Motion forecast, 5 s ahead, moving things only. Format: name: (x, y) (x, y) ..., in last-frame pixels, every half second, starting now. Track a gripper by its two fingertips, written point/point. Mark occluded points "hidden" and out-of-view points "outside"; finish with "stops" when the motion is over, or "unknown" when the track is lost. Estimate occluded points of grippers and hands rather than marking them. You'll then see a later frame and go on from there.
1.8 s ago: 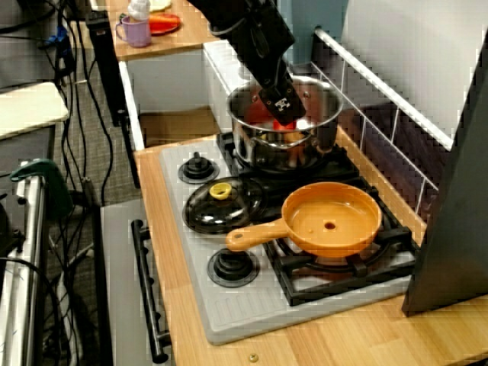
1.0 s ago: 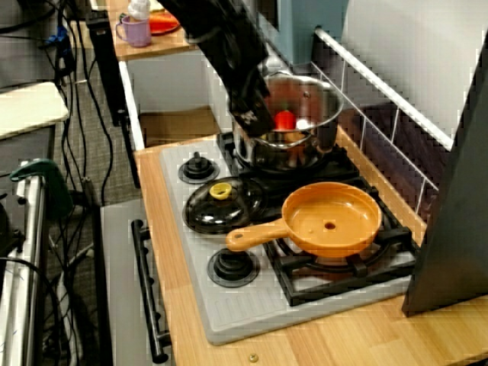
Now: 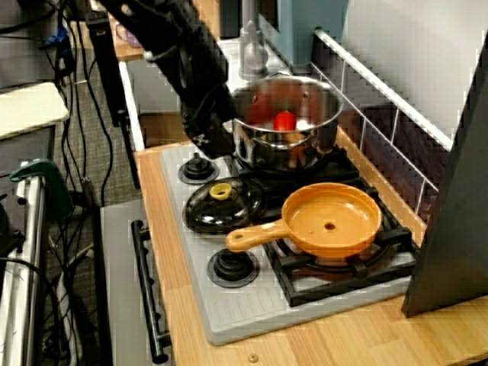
black robot gripper: (221, 156)/(229, 118) (209, 165)/(218, 129) (202, 178)/(212, 143) (222, 180)/(232, 147) (219, 184)/(230, 151) (208, 194)/(220, 161) (208, 201)/(220, 167) (214, 201)/(224, 172) (218, 200)/(226, 176) (219, 195)/(225, 178) (218, 204)/(226, 172)

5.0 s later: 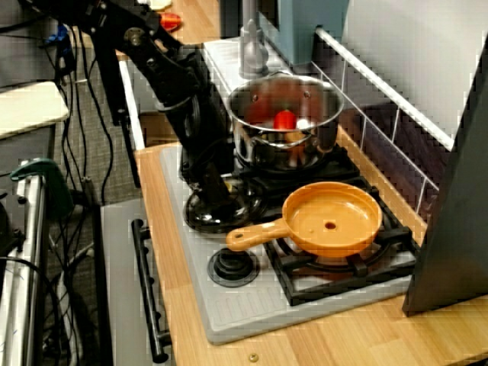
black robot gripper: (218, 204)/(226, 172) (221, 201)/(229, 167) (231, 213)/(237, 177) (227, 215)/(234, 179) (223, 217)/(231, 181) (222, 216)/(230, 178) (226, 214)/(232, 177) (226, 213)/(233, 177) (226, 212)/(231, 185) (226, 210)/(230, 193) (219, 198)/(223, 183)

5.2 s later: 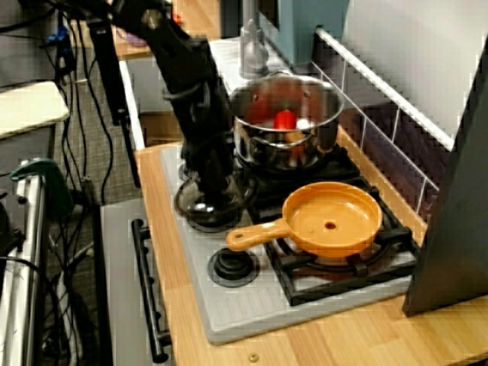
tinted lid with yellow knob: (216, 195) (211, 175) (207, 182) (213, 187) (259, 182) (305, 188) (329, 198) (332, 204) (334, 200) (335, 197) (336, 196)
black robot gripper: (216, 192)/(220, 178) (209, 173)/(214, 157) (201, 178)/(211, 160) (206, 181)/(218, 163) (260, 181)/(266, 164) (305, 186)/(311, 169) (328, 196)/(334, 180) (330, 203)/(336, 186) (332, 198)/(339, 182) (335, 196)/(341, 180) (336, 194)/(342, 178)

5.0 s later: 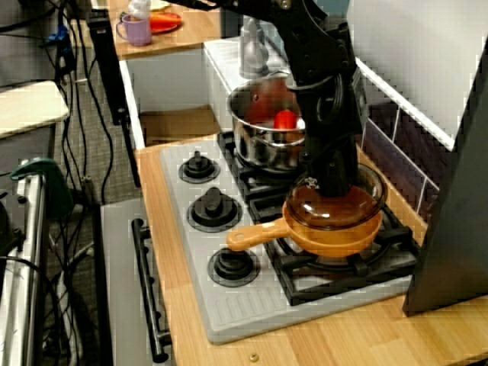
tinted lid with yellow knob: (336, 196) (331, 202) (327, 205) (330, 202) (334, 202) (337, 199) (338, 199) (337, 201) (335, 202) (333, 203) (332, 207)
black robot gripper: (336, 194)/(342, 178) (330, 200)/(336, 183) (326, 203)/(332, 186) (330, 201)/(336, 184) (333, 200)/(340, 183) (336, 197)/(342, 181) (337, 197)/(343, 181) (337, 199)/(343, 183) (335, 201)/(341, 184) (333, 202)/(340, 186) (326, 213)/(341, 177)

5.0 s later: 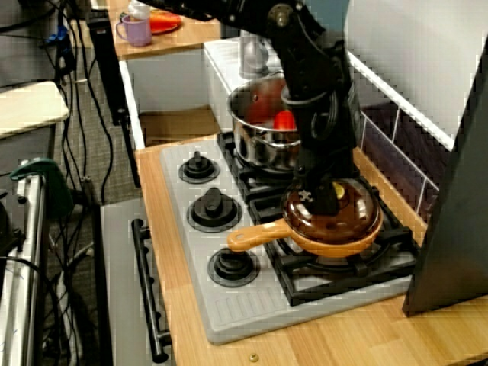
black robot gripper: (326, 213)/(341, 177) (315, 217)/(334, 179) (309, 194)/(326, 158) (304, 157)/(318, 122) (297, 126)/(303, 93) (285, 101)/(276, 74) (274, 76)/(249, 54) (292, 90)/(262, 69) (307, 107)/(275, 84) (304, 110)/(269, 89) (294, 110)/(256, 91)

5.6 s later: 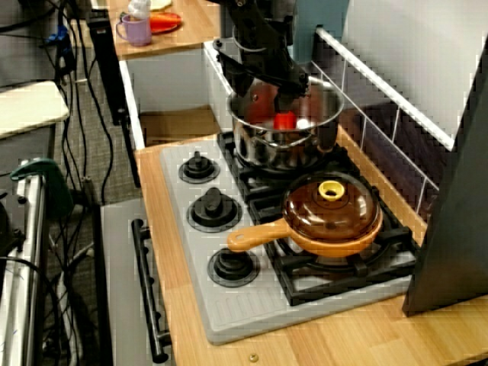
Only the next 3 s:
black robot gripper: (282, 110)/(241, 95) (291, 111)/(249, 98) (296, 111)/(255, 100) (300, 117)/(259, 106) (303, 123)/(263, 112) (307, 128)/(266, 118) (307, 133)/(268, 122)

